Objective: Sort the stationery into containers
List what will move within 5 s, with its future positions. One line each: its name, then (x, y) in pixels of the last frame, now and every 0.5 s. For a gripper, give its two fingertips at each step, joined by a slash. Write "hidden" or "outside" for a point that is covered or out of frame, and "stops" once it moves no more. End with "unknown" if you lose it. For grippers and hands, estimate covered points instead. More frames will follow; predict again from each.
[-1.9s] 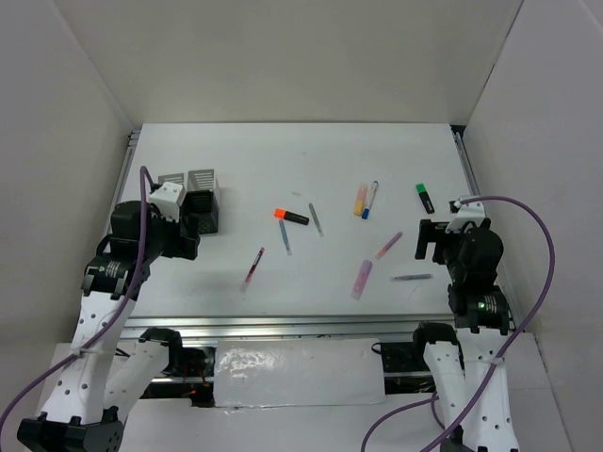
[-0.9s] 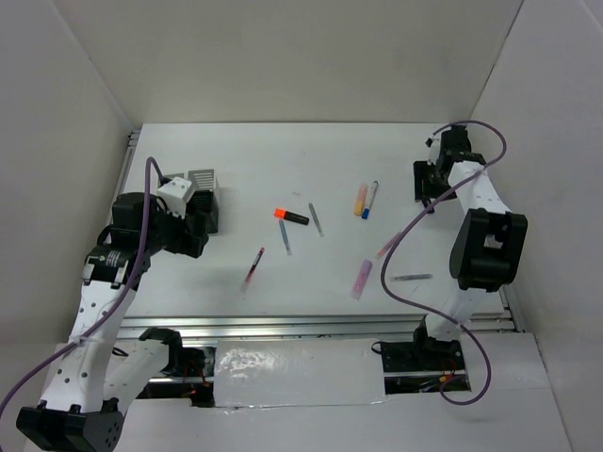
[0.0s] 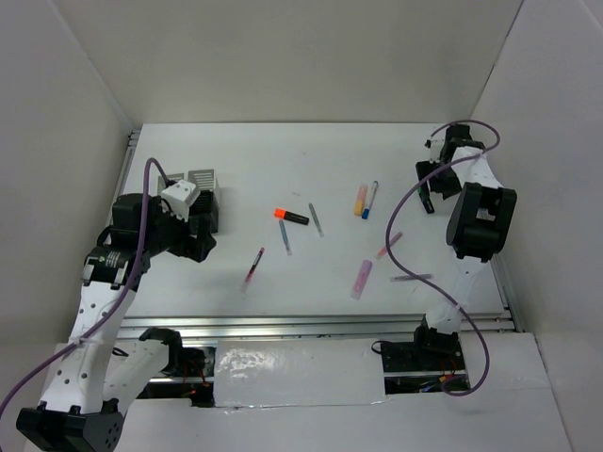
black highlighter with green cap: (425, 199) (425, 199) (424, 199) (415, 187) (365, 194) (317, 216) (290, 229) (277, 230) (268, 228) (255, 227) (215, 206)
robot's left gripper: (187, 228)/(215, 240) (188, 228)/(216, 241) (188, 228)/(216, 241) (194, 227)/(220, 238) (216, 204)/(237, 208) (227, 208)/(244, 205) (242, 225)/(254, 217) (249, 230)/(259, 222) (253, 228)/(258, 224) (254, 226)/(256, 224) (208, 194)/(211, 193)
robot's right gripper: (423, 201)/(442, 198) (423, 204)/(436, 202) (422, 204)/(431, 202) (419, 206)/(425, 205) (363, 187)/(369, 182) (309, 240)/(314, 233) (293, 240)/(297, 233) (275, 238)/(279, 230) (267, 237)/(271, 229) (264, 242)/(267, 234) (301, 218)/(314, 202)

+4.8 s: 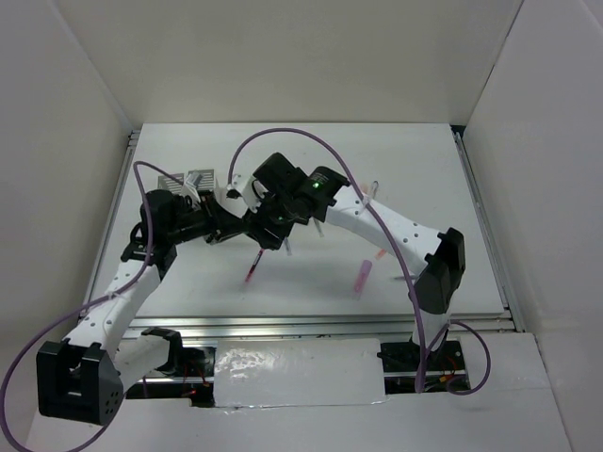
black highlighter with green cap: (247, 226) (184, 186) (156, 175) (163, 170) (175, 184) (181, 194) stops
robot's left gripper: (249, 226)/(251, 224) (165, 164)/(169, 163) (151, 165)/(156, 165) (159, 160)/(164, 160) (165, 168)/(174, 167) (169, 160)/(185, 160) (168, 159)/(190, 157) (166, 160)/(188, 156) (166, 149)/(186, 145) (183, 159)/(202, 156) (185, 161)/(204, 159)
robot's right gripper: (263, 246)/(271, 229) (362, 187)/(380, 176) (341, 188)/(355, 176) (321, 199)/(332, 187) (308, 213)/(316, 200) (302, 221)/(306, 211) (294, 221)/(297, 212) (295, 220)/(296, 214) (302, 209)/(302, 209) (291, 202)/(295, 191) (300, 215)/(302, 203)

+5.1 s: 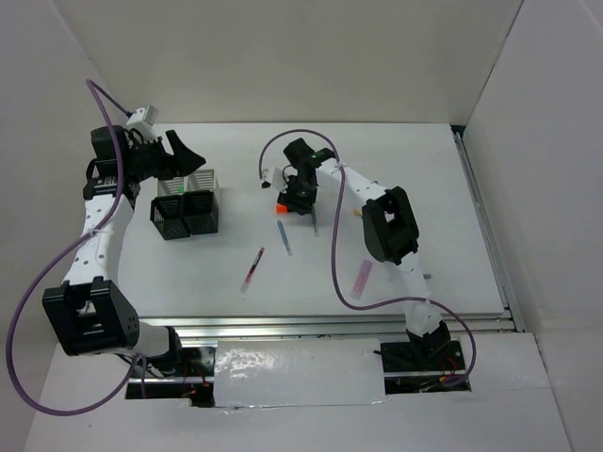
black highlighter with orange cap: (294, 208) (293, 208) (291, 206) (292, 205) (280, 175) (261, 193) (254, 198) (253, 199) (235, 191) (156, 153) (157, 170)
robot's left gripper: (185, 161)/(204, 159) (186, 163)/(204, 161) (185, 164)/(204, 161) (191, 171)/(208, 168) (218, 179)/(233, 174) (234, 181)/(245, 176) (248, 186)/(253, 184) (249, 192)/(253, 189) (233, 187)/(236, 185) (149, 147)/(155, 146) (152, 164)/(159, 164)
robot's right gripper: (300, 215)/(302, 203) (301, 215)/(302, 208) (297, 212)/(297, 206) (298, 211)/(299, 205) (286, 178)/(289, 171) (268, 201)/(271, 194) (261, 207)/(264, 199) (262, 205)/(265, 197) (259, 214)/(270, 186) (293, 207)/(309, 183) (306, 218)/(323, 199)

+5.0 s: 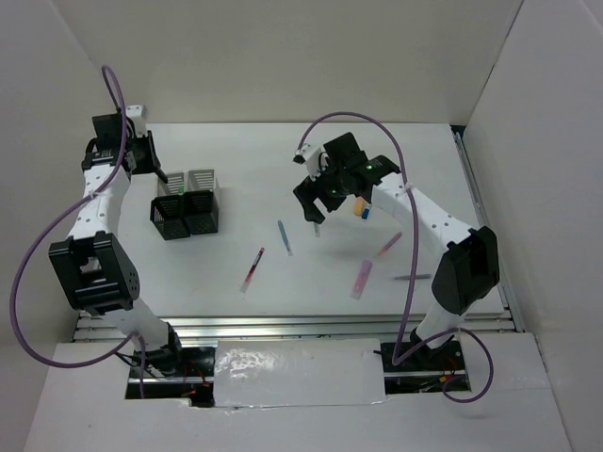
black highlighter with orange cap: (157, 170) (167, 175) (168, 192) (174, 197) (175, 198) (175, 198) (175, 198) (175, 198) (175, 198) hidden (175, 198)
white marker with blue cap: (370, 200) (370, 200) (370, 200) (370, 200) (370, 200) (370, 200) (370, 200) (373, 200) (378, 201) (370, 184) (357, 225)
robot's left gripper: (153, 164)/(159, 163) (160, 168)/(168, 168) (160, 166)/(174, 166) (160, 156)/(177, 155) (162, 158)/(181, 157) (163, 159)/(182, 158) (162, 161)/(182, 160) (161, 158)/(185, 158) (163, 153)/(187, 152) (240, 172)/(255, 196) (318, 252)/(312, 271)
robot's right gripper: (306, 218)/(324, 198) (324, 204)/(343, 190) (356, 187)/(368, 184) (367, 187)/(375, 188) (374, 190)/(383, 191) (370, 189)/(380, 191) (369, 196)/(377, 197) (371, 196)/(377, 197) (379, 195)/(382, 195) (366, 176)/(369, 177) (351, 218)/(353, 219)

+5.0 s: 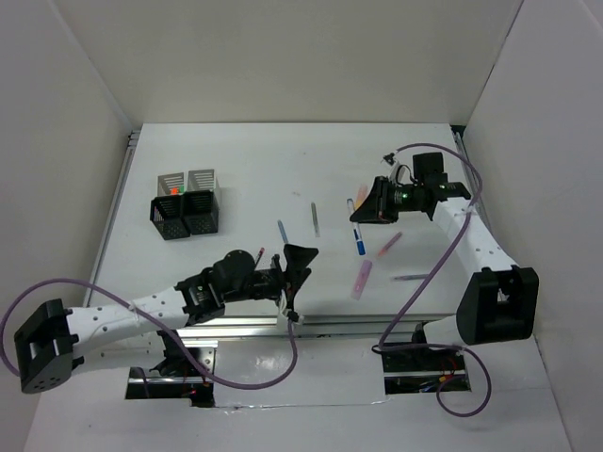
white marker with blue cap: (356, 227) (348, 228) (345, 229) (341, 232) (327, 233) (289, 215) (238, 186) (196, 162) (201, 171) (210, 180) (209, 184)
robot's left gripper: (318, 252)/(312, 271) (350, 259)/(341, 271) (358, 250)/(351, 259) (358, 249)/(356, 252) (346, 259)/(344, 262) (220, 96)/(226, 99) (186, 123)/(191, 124) (194, 139)/(198, 140) (199, 149)/(205, 151) (196, 149)/(212, 154) (176, 129)/(202, 135)
robot's right gripper: (351, 218)/(353, 219) (343, 220)/(345, 221) (340, 221)/(342, 222) (335, 225)/(337, 226) (334, 201)/(348, 208) (377, 172)/(395, 177) (361, 184)/(382, 184) (361, 186)/(383, 185) (364, 196)/(387, 195) (369, 225)/(389, 213) (370, 207)/(396, 203)

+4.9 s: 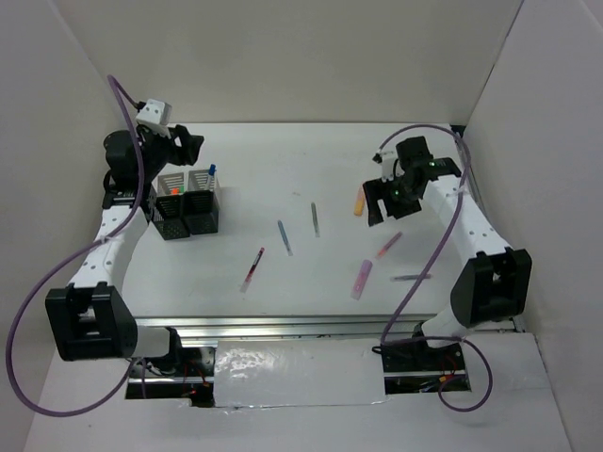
pastel orange highlighter: (360, 200) (360, 200) (360, 200) (360, 199) (361, 199) (350, 203) (327, 222) (319, 233) (313, 243) (313, 252) (211, 211)
robot's left gripper: (181, 130)/(203, 136) (159, 148)/(187, 146) (158, 154)/(186, 150) (157, 163)/(185, 158) (152, 167)/(180, 161) (217, 169)/(236, 195) (313, 280)/(301, 297) (330, 259)/(319, 274) (334, 245)/(326, 256) (327, 255)/(324, 259) (217, 149)/(224, 155)
robot's right gripper: (370, 223)/(394, 217) (355, 192)/(379, 190) (353, 191)/(374, 190) (360, 199)/(372, 198) (363, 198)/(369, 197) (347, 195)/(354, 194) (322, 230)/(329, 228) (317, 236)/(324, 235) (310, 242)/(317, 240) (300, 237)/(325, 230) (388, 171)/(416, 171)

